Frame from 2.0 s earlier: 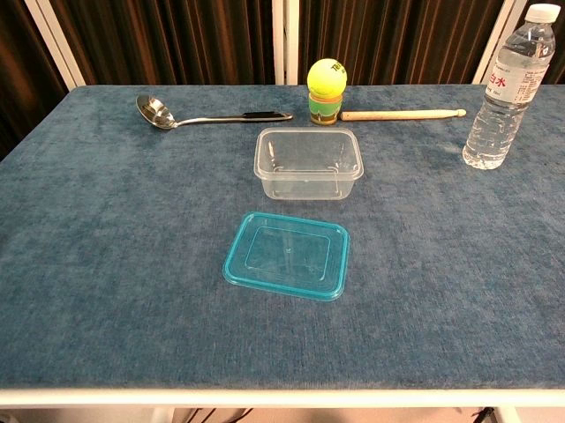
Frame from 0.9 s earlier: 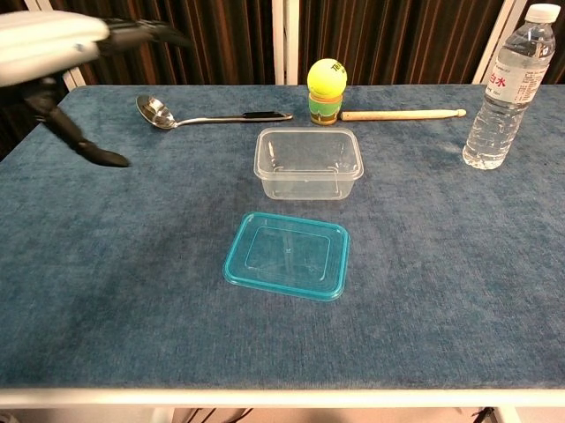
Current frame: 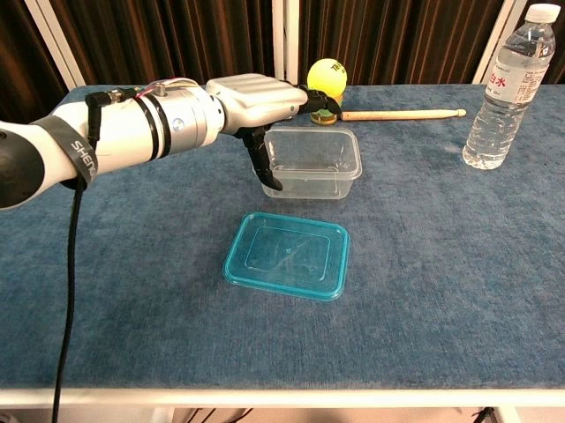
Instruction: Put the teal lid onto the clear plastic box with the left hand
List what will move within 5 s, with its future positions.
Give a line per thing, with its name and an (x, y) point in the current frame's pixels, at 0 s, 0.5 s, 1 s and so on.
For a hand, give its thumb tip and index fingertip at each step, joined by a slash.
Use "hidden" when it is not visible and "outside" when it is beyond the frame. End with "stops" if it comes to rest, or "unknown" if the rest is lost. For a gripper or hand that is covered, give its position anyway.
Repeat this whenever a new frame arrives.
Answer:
teal plastic lid: (287, 255) (287, 255) (287, 255) (287, 255) (287, 255) (287, 255) (287, 253) (282, 225) (277, 152) (296, 129) (304, 137)
left robot hand: (281, 188)/(341, 115) (256, 169)/(310, 95) (221, 233)/(292, 152) (223, 278)/(297, 195) (236, 287)/(300, 207) (250, 293)/(308, 214) (257, 292)/(312, 215) (251, 262)/(309, 186) (236, 186)/(308, 118) (256, 155)/(328, 106) (266, 158)/(336, 117)

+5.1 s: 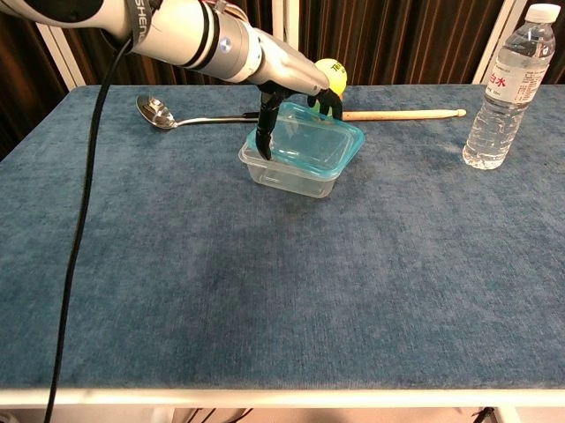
teal plastic lid: (305, 138) (304, 137) (301, 134) (299, 140) (297, 144) (296, 147) stops
left robot hand: (268, 159)/(338, 119) (268, 159)/(334, 118) (267, 156)/(329, 113) (267, 162)/(326, 119) (266, 167)/(324, 123) (261, 167)/(319, 119) (243, 173)/(299, 123) (227, 197)/(280, 149) (234, 189)/(284, 141) (243, 177)/(289, 129) (242, 184)/(287, 137)

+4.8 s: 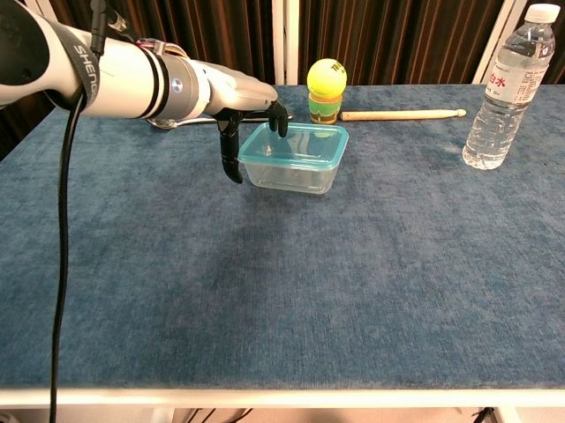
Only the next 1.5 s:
teal plastic lid: (294, 145) (302, 157) stops
clear plastic box: (293, 158) (300, 167) stops
left robot hand: (240, 182)/(282, 136) (245, 186)/(293, 138) (256, 209)/(310, 159) (263, 223)/(320, 171)

